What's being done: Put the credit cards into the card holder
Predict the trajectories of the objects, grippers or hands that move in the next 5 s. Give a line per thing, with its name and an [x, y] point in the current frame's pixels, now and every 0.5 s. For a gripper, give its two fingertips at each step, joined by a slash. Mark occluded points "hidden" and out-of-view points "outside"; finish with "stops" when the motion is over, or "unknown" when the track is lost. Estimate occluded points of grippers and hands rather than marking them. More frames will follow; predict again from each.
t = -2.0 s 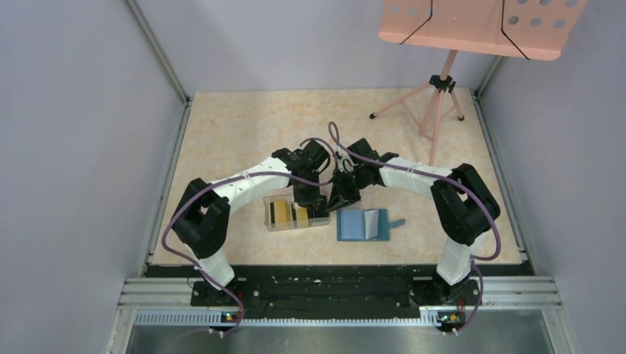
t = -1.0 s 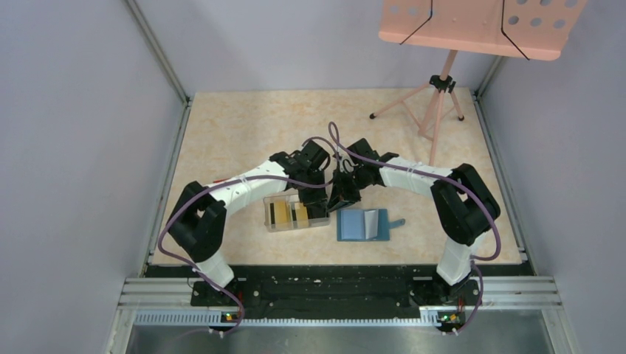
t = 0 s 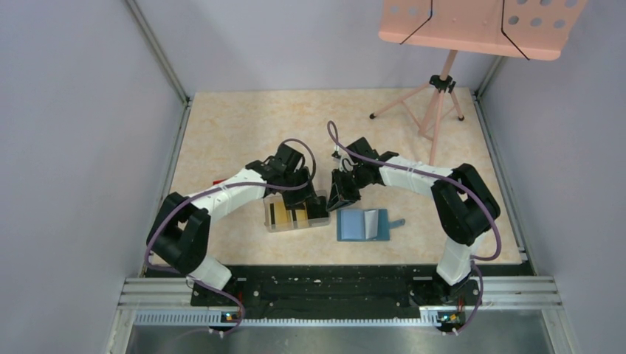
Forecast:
robot's left gripper: [305, 207]/[318, 202] [305, 213]/[315, 209] [311, 210]/[311, 210] [314, 206]/[314, 206] [310, 211]/[313, 211] [311, 211]/[314, 211] [313, 213]/[313, 213] [310, 217]/[318, 216] [313, 216]/[313, 216] [313, 212]/[318, 212] [315, 210]/[320, 210]

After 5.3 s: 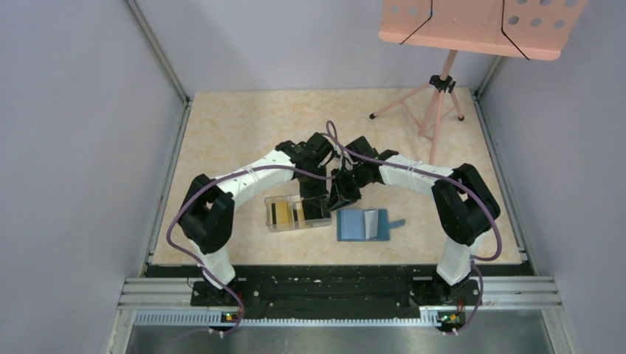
robot's left gripper: [320, 205]/[325, 205] [312, 212]/[319, 211] [310, 210]/[321, 210] [310, 214]/[320, 213] [314, 214]/[314, 214] [314, 212]/[318, 212] [317, 208]/[327, 208] [310, 214]/[321, 213] [315, 214]/[315, 214] [316, 211]/[316, 211] [317, 209]/[322, 208]

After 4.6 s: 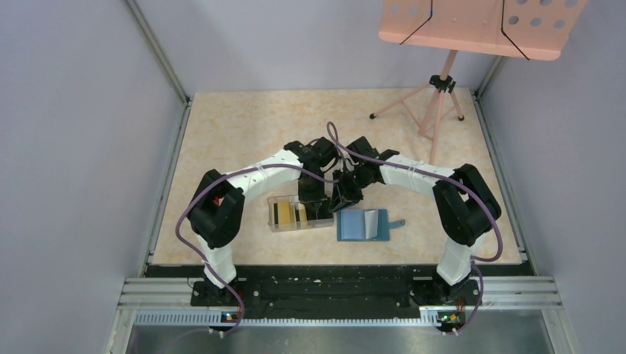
black credit card: [318, 209] [318, 209] [318, 209] [319, 209] [319, 209] [319, 209] [319, 209] [321, 208] [322, 208] [325, 205] [340, 192]
robot's left gripper: [316, 210]/[317, 210] [316, 210]/[321, 209] [311, 209]/[323, 209] [310, 214]/[324, 214] [316, 214]/[316, 214] [316, 211]/[318, 211] [318, 210]/[318, 210] [323, 208]/[324, 208] [327, 208]/[329, 208] [327, 205]/[327, 205] [336, 190]/[336, 190]
robot's right gripper: [330, 210]/[333, 210] [330, 210]/[333, 210] [330, 210]/[333, 210] [330, 210]/[333, 211] [331, 211]/[334, 211] [331, 211]/[334, 211] [331, 211]/[334, 211] [332, 210]/[335, 211] [332, 210]/[335, 210] [331, 199]/[341, 200] [347, 171]/[355, 174]

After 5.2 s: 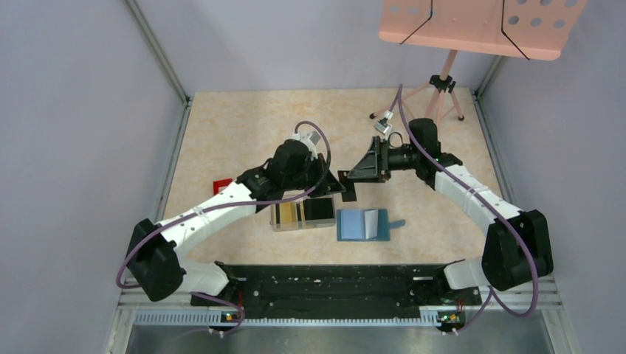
clear plastic card box: [303, 211] [303, 211] [303, 211] [303, 211] [303, 211] [303, 211] [301, 211] [297, 212] [291, 212] stops
black credit card: [347, 186] [350, 179] [353, 177] [353, 176] [353, 176] [353, 174] [358, 185] [365, 205] [372, 222] [367, 223] [363, 223]
robot's left gripper: [344, 188]/[344, 188] [347, 183]/[347, 183] [350, 181]/[350, 181] [343, 185]/[355, 180] [332, 186]/[346, 180] [324, 184]/[339, 179] [330, 190]/[343, 185] [345, 204]/[346, 204] [327, 212]/[327, 212] [333, 221]/[333, 221] [337, 230]/[337, 230]
robot's right gripper: [348, 175]/[352, 179] [356, 176]/[359, 179] [357, 178]/[358, 181] [357, 177]/[357, 177] [358, 174]/[359, 175] [357, 172]/[357, 173] [359, 169]/[360, 170] [375, 219]/[375, 219] [374, 221]/[375, 221] [371, 221]/[371, 221] [367, 221]/[367, 221]

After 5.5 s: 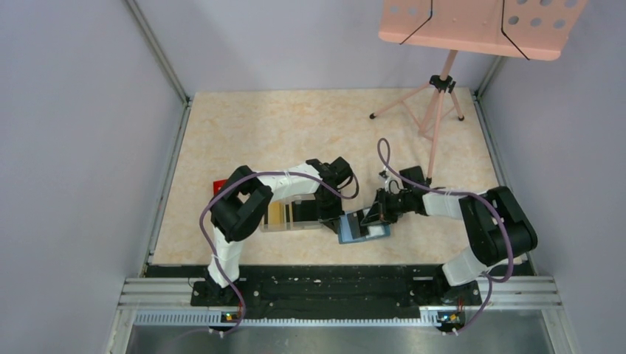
robot's left gripper: [338, 232]/[338, 232] [339, 233]/[339, 233] [340, 232]/[340, 232] [343, 224]/[353, 221] [334, 217]/[345, 215] [348, 223]/[356, 221] stops
robot's right gripper: [361, 224]/[362, 224] [354, 227]/[359, 229] [348, 225]/[359, 229] [354, 220]/[366, 222] [354, 222]/[367, 224] [359, 223]/[367, 224] [363, 229]/[363, 229] [363, 229]/[363, 229] [363, 222]/[366, 222] [367, 228]/[367, 228] [367, 229]/[367, 229]

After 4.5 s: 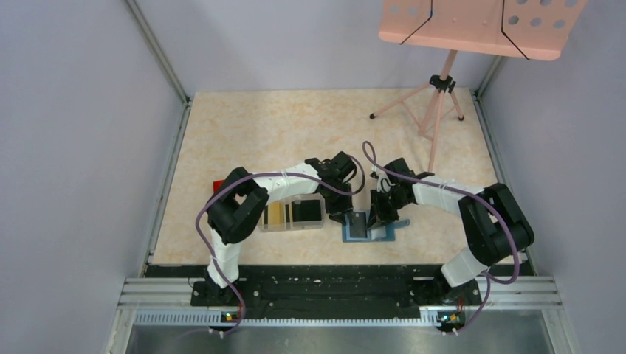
black credit card: [358, 225] [358, 225] [362, 226] [369, 225] stops
robot's left gripper: [346, 223]/[353, 222] [349, 226]/[355, 224] [353, 225]/[359, 224] [365, 217]/[371, 216] [371, 221]/[376, 219] [372, 224]/[380, 221] [339, 205]/[348, 200] [288, 209]/[298, 203] [296, 216]/[308, 212] [307, 213]/[317, 211] [310, 214]/[312, 213]
robot's right gripper: [367, 228]/[367, 228] [367, 229]/[367, 229] [370, 229]/[370, 229] [370, 225]/[371, 226] [373, 224]/[383, 226] [379, 211]/[394, 213] [351, 202]/[365, 203] [320, 199]/[332, 198] [321, 203]/[333, 203] [323, 212]/[329, 212] [324, 213]/[327, 213]

